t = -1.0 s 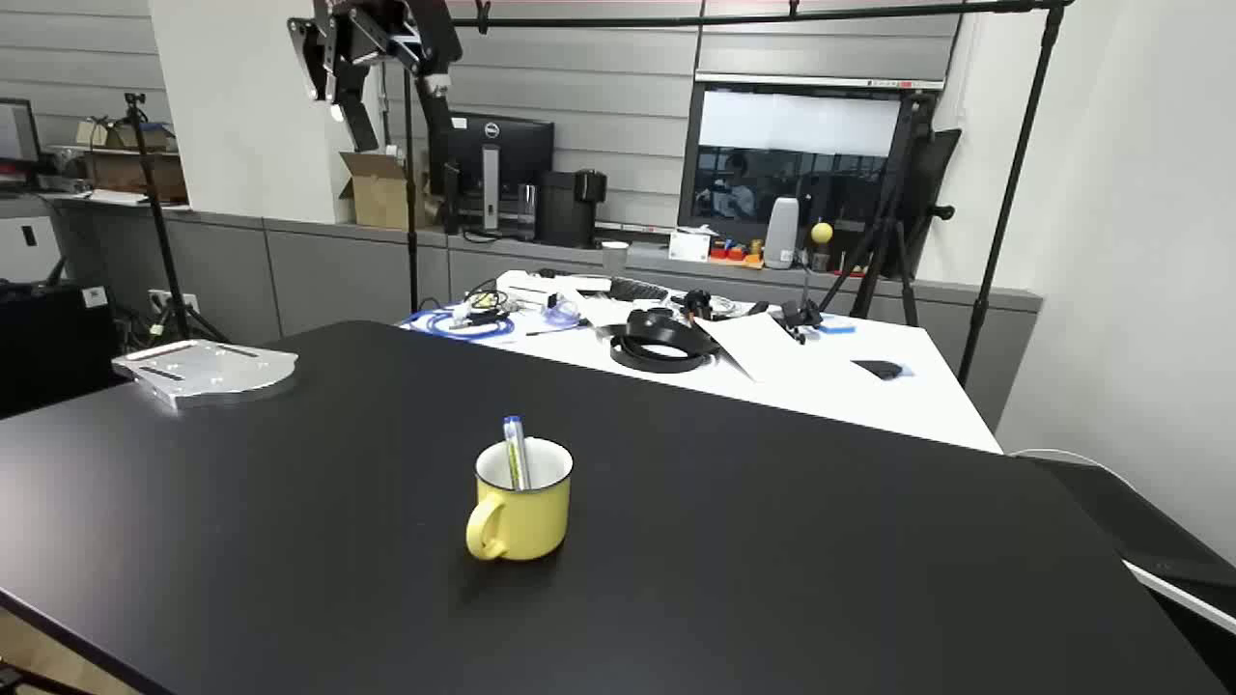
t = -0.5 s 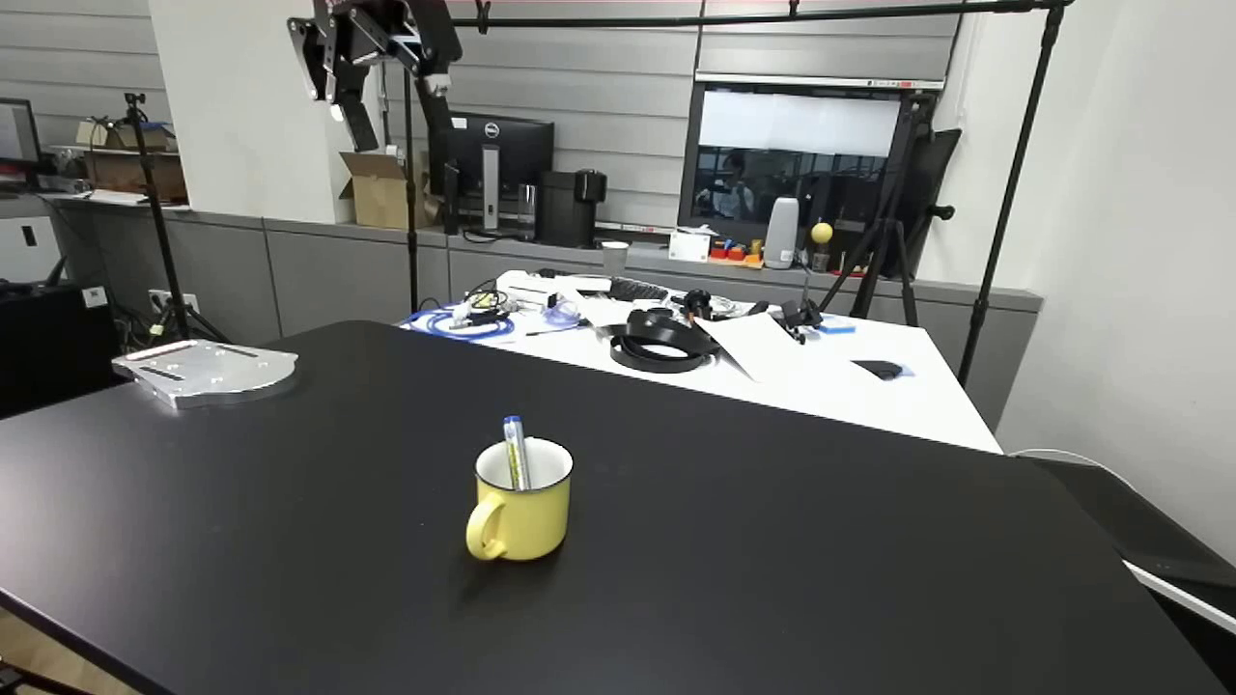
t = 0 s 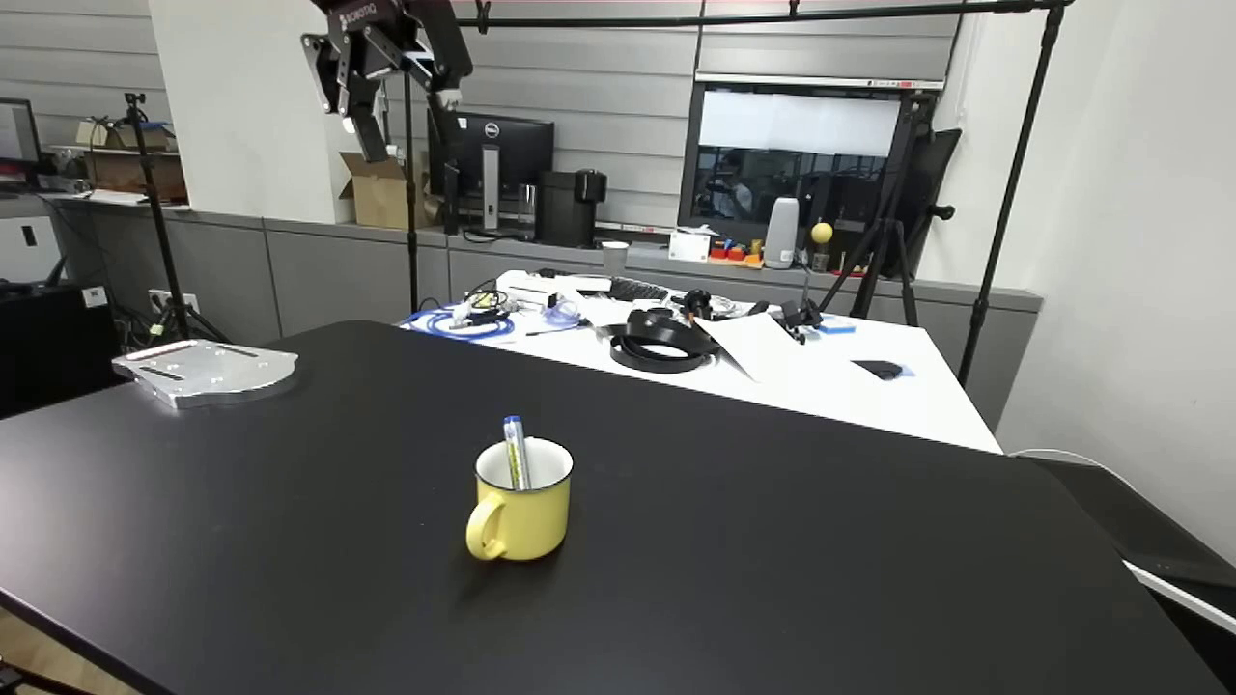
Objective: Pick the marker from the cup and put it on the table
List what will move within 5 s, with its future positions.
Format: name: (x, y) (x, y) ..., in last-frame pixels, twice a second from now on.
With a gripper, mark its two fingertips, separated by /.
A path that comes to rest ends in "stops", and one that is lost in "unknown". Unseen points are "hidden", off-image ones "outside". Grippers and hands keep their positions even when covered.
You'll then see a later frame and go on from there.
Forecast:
blue-capped marker: (519, 479) (519, 479) (519, 479) (519, 479) (519, 479) (519, 479) (519, 479) (520, 479) (516, 463) (502, 422) (489, 382)
gripper: (451, 142)/(382, 158) (508, 239)/(442, 246) (538, 291)/(472, 295) (551, 331)/(486, 335) (549, 347)/(486, 349) (541, 368)/(473, 373) (550, 401)/(478, 407) (543, 428)/(490, 433) (527, 437)/(509, 438) (524, 417)/(506, 419) (489, 342)/(470, 347)

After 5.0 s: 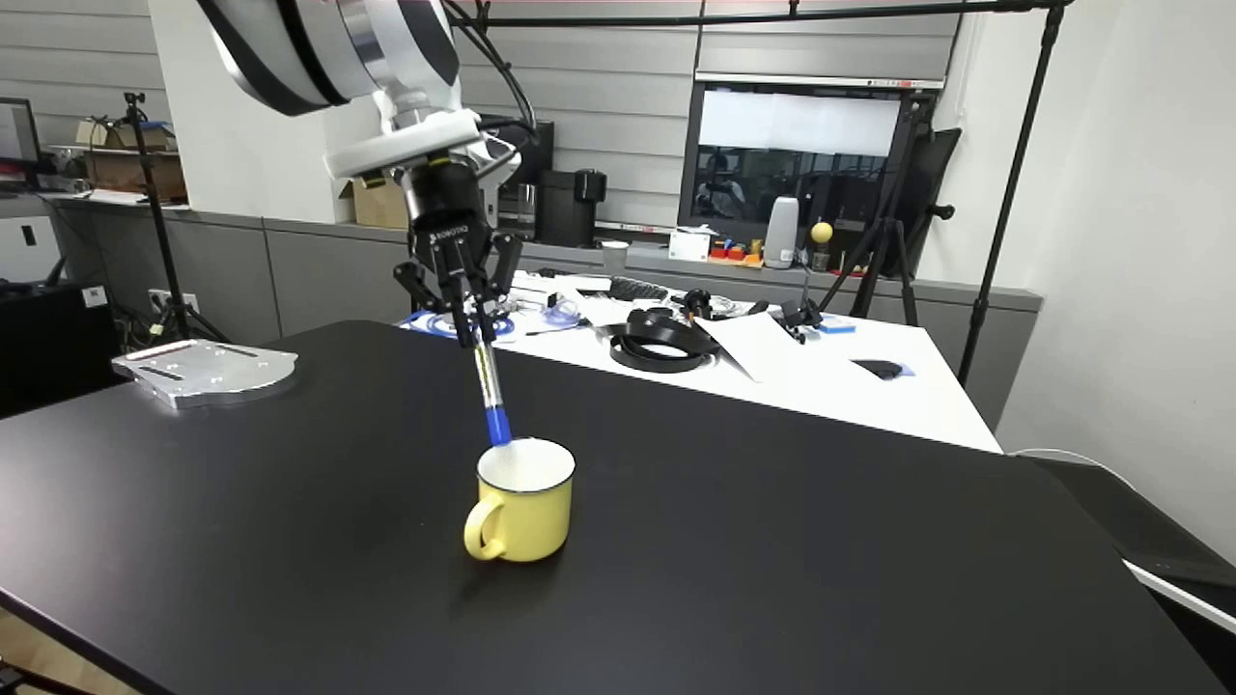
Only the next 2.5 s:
blue-capped marker: (489, 382) (445, 367) (448, 384) (438, 435) (436, 473) (424, 493)
gripper: (489, 342)/(470, 347) (428, 310)/(408, 316) (449, 341)/(429, 344) (448, 391)/(428, 392) (451, 427)/(427, 426) (483, 422)/(420, 418)

